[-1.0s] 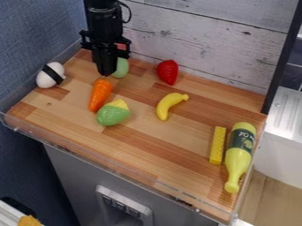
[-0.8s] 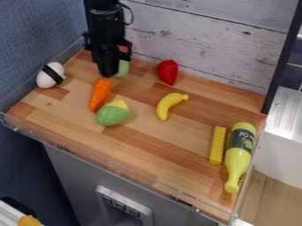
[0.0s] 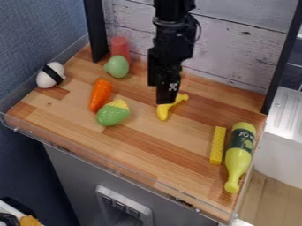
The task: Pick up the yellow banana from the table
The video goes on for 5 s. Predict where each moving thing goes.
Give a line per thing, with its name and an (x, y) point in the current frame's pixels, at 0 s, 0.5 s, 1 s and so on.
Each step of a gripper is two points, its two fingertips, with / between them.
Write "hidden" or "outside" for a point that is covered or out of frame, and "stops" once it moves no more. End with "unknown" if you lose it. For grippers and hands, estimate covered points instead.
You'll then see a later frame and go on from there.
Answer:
yellow toy banana: (169, 103) (169, 103) (169, 103) (169, 103) (169, 105) (169, 105) (175, 99) (186, 74) (187, 65) (185, 60) (184, 55)
black robot gripper: (154, 84)/(166, 102) (165, 83)/(182, 101) (169, 78)/(192, 95) (168, 87)/(184, 104) (168, 96)/(178, 111) (168, 101)/(176, 110) (170, 94)/(182, 102) (177, 70)/(194, 75) (177, 62)/(195, 66) (177, 57)/(194, 61) (176, 52)/(193, 56)

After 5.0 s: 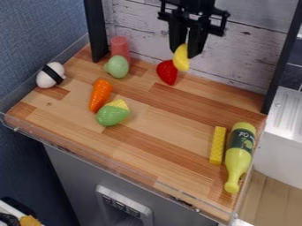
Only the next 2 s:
yellow toy banana: (184, 55) (150, 44) (116, 33) (85, 27) (81, 49)
black robot gripper: (176, 52)/(193, 56) (143, 41)/(159, 45) (110, 29)/(125, 33) (79, 23)/(93, 29) (73, 46)/(86, 50)

